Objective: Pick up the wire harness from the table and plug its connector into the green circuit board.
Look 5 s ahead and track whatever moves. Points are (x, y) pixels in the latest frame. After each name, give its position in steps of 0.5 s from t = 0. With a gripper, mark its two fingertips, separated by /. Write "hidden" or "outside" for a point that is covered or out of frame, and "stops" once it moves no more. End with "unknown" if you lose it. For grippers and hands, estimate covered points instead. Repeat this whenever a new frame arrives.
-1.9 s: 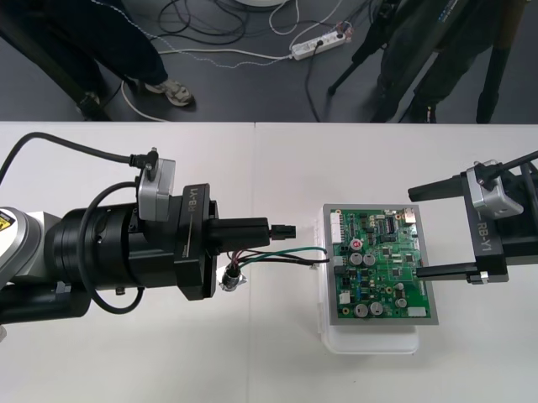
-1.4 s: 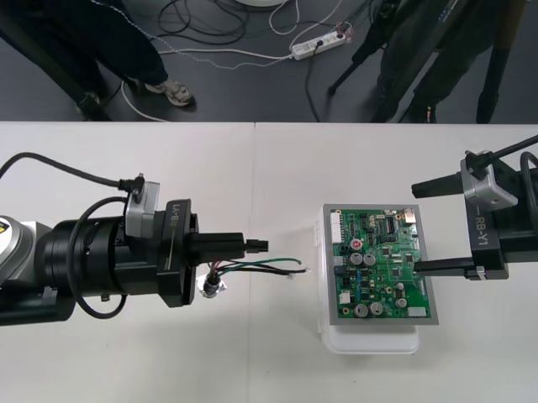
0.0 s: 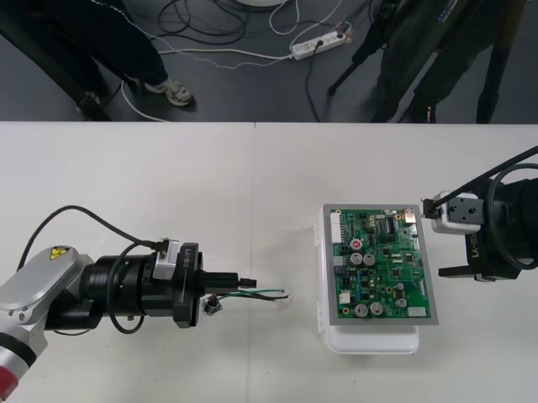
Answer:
wire harness with black connector: (237, 295) (248, 292) (267, 285) (285, 278) (291, 276) stops
robot's left gripper: (233, 288)/(233, 286) (244, 288)/(244, 287) (268, 285)/(269, 284) (289, 276)/(289, 275) (300, 274)/(300, 273) (304, 274)/(304, 273) (308, 277)/(308, 276) stops
robot's right gripper: (441, 265)/(437, 204) (444, 276)/(438, 218) (454, 276)/(447, 220) (460, 281)/(449, 226) (458, 284)/(449, 231) (439, 282)/(432, 229) (437, 284)/(427, 232) (430, 284)/(421, 232) (430, 278)/(422, 227) (432, 286)/(423, 234) (427, 291)/(423, 239)

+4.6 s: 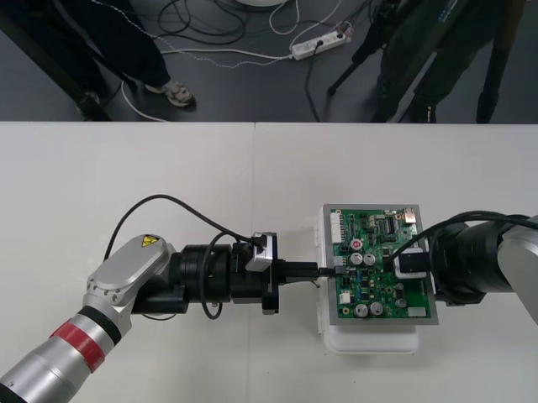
robot's left gripper: (312, 278)/(312, 276) (312, 276)/(312, 275) (312, 275)/(312, 274) (312, 275)/(312, 274) (314, 275)/(314, 274) (317, 275)/(317, 274) (318, 277)/(317, 271) (322, 297)/(316, 241) (290, 290)/(284, 235) (228, 278)/(225, 223) (173, 257)/(172, 202)
robot's right gripper: (432, 288)/(424, 237) (426, 290)/(422, 238) (425, 291)/(421, 239) (424, 293)/(420, 241) (421, 294)/(417, 241) (421, 293)/(416, 241) (421, 293)/(416, 241) (420, 293)/(415, 241) (427, 298)/(419, 245) (446, 285)/(435, 231) (456, 268)/(447, 210)

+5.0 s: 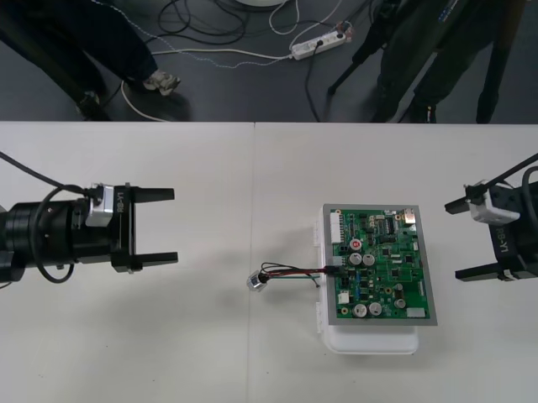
robot's left gripper: (173, 257)/(172, 202) (136, 249)/(144, 188) (90, 262)/(112, 197) (73, 256)/(97, 193) stops
robot's right gripper: (456, 268)/(447, 210) (453, 265)/(438, 199) (457, 260)/(442, 188) (455, 255)/(440, 182) (452, 254)/(439, 181) (446, 261)/(432, 190) (442, 264)/(430, 195) (439, 264)/(429, 196) (430, 264)/(423, 199) stops

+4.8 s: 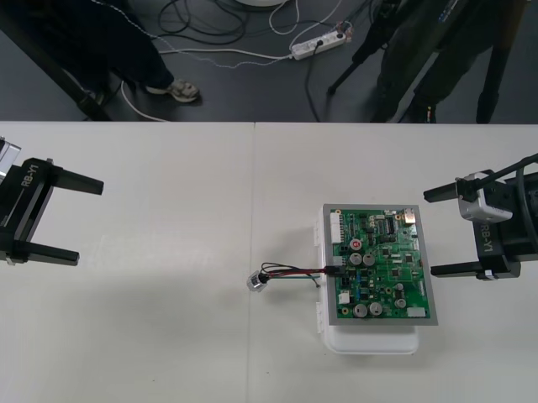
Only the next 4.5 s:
robot's left gripper: (73, 258)/(97, 196) (73, 258)/(97, 196) (75, 278)/(99, 217) (84, 291)/(112, 226) (115, 296)/(140, 231) (127, 285)/(144, 223) stops

